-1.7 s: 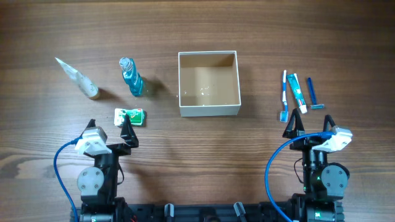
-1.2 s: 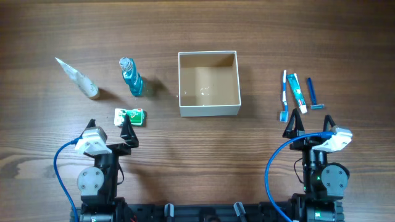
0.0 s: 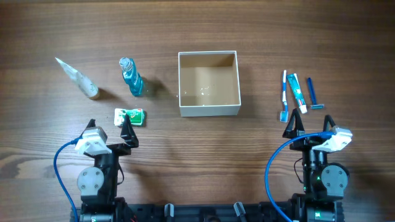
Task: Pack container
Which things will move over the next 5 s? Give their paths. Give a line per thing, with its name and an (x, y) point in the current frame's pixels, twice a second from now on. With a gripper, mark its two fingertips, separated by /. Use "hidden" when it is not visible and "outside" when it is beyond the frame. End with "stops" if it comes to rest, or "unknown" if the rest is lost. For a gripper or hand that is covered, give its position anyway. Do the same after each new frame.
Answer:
robot's left gripper: (94, 120)/(126, 115) (94, 120)/(126, 115) (92, 116)/(125, 112) (91, 116)/(125, 113) (74, 105)/(114, 102) (80, 75)/(116, 60) (59, 113)/(73, 75) (55, 93)/(65, 57) (42, 78)/(50, 42) (53, 83)/(67, 49) (57, 89)/(72, 60)

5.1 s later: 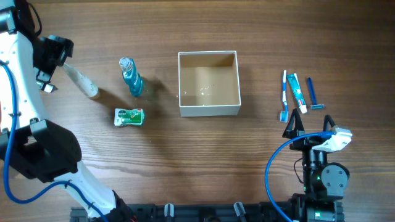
white lotion tube: (81, 81) (81, 81) (81, 81) (81, 81) (78, 83) (71, 81) (56, 36) (114, 6) (172, 25) (188, 47) (196, 62)
robot's left gripper: (56, 88)/(71, 59) (59, 90)/(73, 61) (61, 91)/(76, 63) (62, 95)/(77, 67) (67, 85)/(72, 75) (70, 79)/(70, 78) (29, 37)/(29, 36) (130, 2)/(130, 2) (163, 27)/(163, 27) (183, 47)/(183, 47) (194, 56)/(195, 56)

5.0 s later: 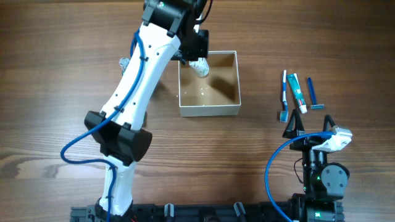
white lotion tube: (196, 62) (199, 63) (204, 61) (208, 60) stops
robot's left gripper: (194, 56)/(195, 56) (198, 58)/(198, 58) (201, 54)/(202, 54) (201, 53)/(207, 53) (201, 42)/(214, 43) (147, 19)/(174, 15) (105, 43)/(133, 35) (116, 57)/(140, 51) (113, 67)/(137, 63) (116, 74)/(139, 72) (119, 71)/(140, 70)

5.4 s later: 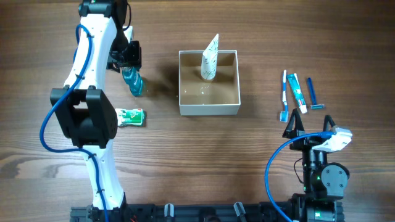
blue mouthwash bottle: (132, 77) (133, 77) (135, 61) (153, 36) (180, 40) (185, 49) (185, 56) (185, 63) (186, 63) (187, 64) (187, 67)
robot's left gripper: (122, 71)/(138, 70) (127, 71)/(135, 71) (126, 56)/(133, 55) (152, 30)/(161, 29) (171, 36)/(179, 35) (177, 46)/(186, 45) (178, 53)/(186, 53) (179, 58)/(187, 57) (180, 56)/(188, 55) (181, 58)/(189, 57) (179, 59)/(193, 58)

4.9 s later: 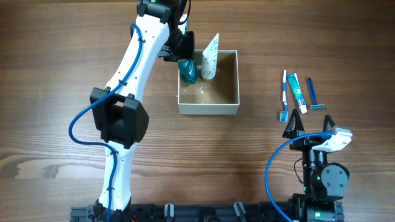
robot's left gripper: (180, 60)/(192, 58) (179, 58)/(194, 57) (181, 47)/(196, 45) (146, 34)/(172, 30) (122, 56)/(146, 46) (120, 86)/(139, 58) (128, 118)/(140, 93) (132, 126)/(141, 101) stops

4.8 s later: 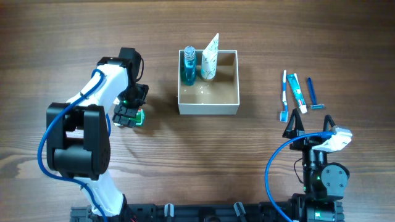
green and white soap bar: (130, 117) (129, 116) (130, 117) (131, 111) (133, 107) (132, 100) (139, 70) (180, 69) (208, 91) stops
robot's left gripper: (130, 127)/(140, 103) (128, 130)/(138, 106) (129, 127)/(138, 103) (131, 120)/(137, 103) (131, 115)/(137, 104) (130, 111)/(136, 102) (129, 67)/(138, 57) (173, 70)/(185, 62) (171, 74)/(192, 62) (122, 89)/(149, 70) (68, 108)/(88, 81)

